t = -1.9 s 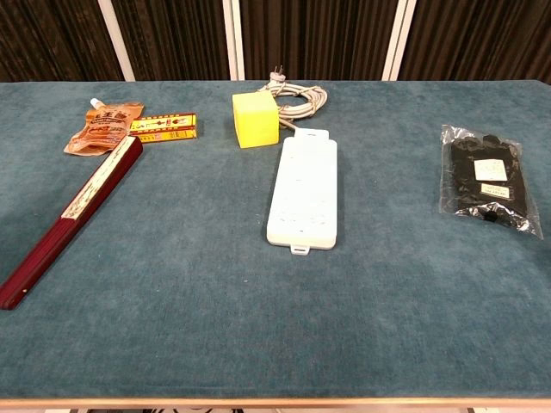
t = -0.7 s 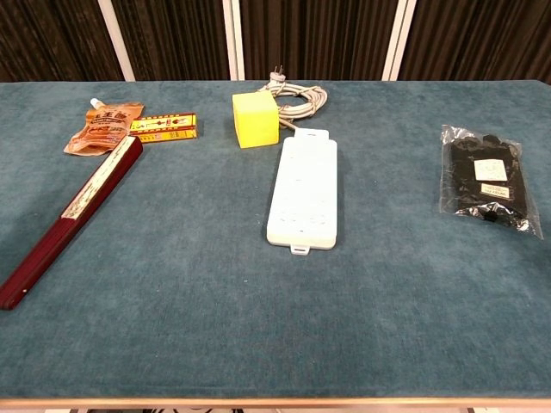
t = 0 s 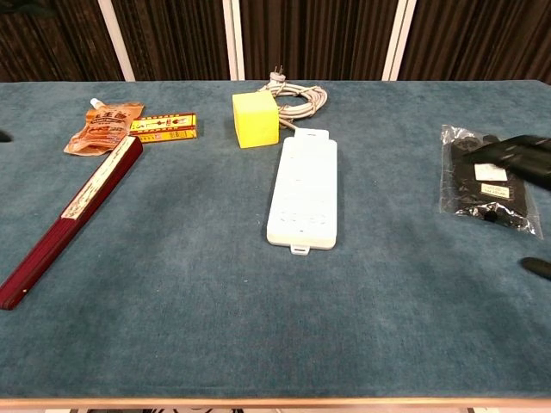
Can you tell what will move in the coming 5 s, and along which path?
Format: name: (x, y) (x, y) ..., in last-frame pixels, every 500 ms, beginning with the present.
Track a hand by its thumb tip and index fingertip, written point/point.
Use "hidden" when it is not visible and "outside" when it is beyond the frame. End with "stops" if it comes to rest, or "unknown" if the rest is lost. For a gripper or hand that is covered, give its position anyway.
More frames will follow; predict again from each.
left robot hand: (10, 139)/(52, 12) (128, 102)/(162, 0) (171, 95)/(211, 0) (194, 106)/(235, 15) (212, 115)/(252, 25) (208, 117)/(247, 28) (222, 119)/(264, 31) (258, 136)/(295, 75) (265, 149)/(293, 109) (277, 159)/(303, 122) (291, 168)/(316, 129)
right robot hand: (522, 262)/(462, 157) (387, 273)/(332, 188) (328, 272)/(282, 200) (317, 268)/(279, 211) (308, 268)/(275, 221) (300, 266)/(266, 218) (302, 268)/(267, 219) (305, 269)/(271, 225) (308, 269)/(274, 225) (312, 269)/(277, 225) (317, 268)/(282, 224)

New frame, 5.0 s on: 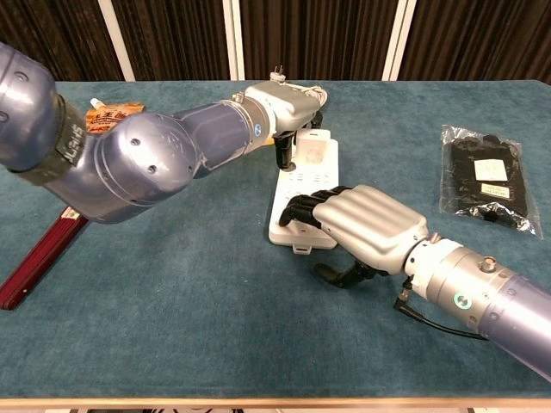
white USB charger: (312, 146) (313, 147) (313, 147) (314, 148) (313, 148) (310, 146) (311, 146) (314, 147) (318, 147) (321, 143) (319, 135)
left robot hand: (291, 168)/(316, 129) (300, 163)/(322, 130) (300, 169)/(323, 132) (301, 171)/(324, 132) (300, 170)/(324, 132) (294, 171)/(317, 131) (294, 167)/(316, 129) (296, 166)/(317, 129) (300, 163)/(320, 128) (303, 157)/(322, 123) (305, 145)/(324, 117)
right robot hand: (317, 268)/(282, 224) (320, 266)/(288, 222) (325, 265)/(291, 221) (330, 263)/(295, 220) (332, 263)/(298, 220) (335, 265)/(300, 222) (333, 267)/(300, 223) stops

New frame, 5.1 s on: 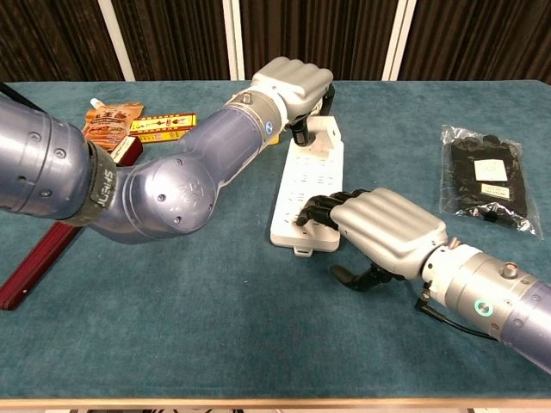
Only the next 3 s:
white USB charger: (319, 133) (318, 110) (295, 93) (253, 129) (226, 165) (221, 189) (224, 189)
left robot hand: (306, 142)/(325, 115) (302, 120)/(320, 93) (276, 103)/(298, 72) (238, 138)/(257, 110) (207, 168)/(226, 137) (179, 175)/(202, 120) (162, 161)/(189, 82)
right robot hand: (332, 269)/(300, 224) (334, 270)/(302, 227) (330, 237)/(288, 161) (370, 205)/(330, 126) (393, 193)/(353, 111) (430, 188)/(383, 98) (479, 178)/(424, 77)

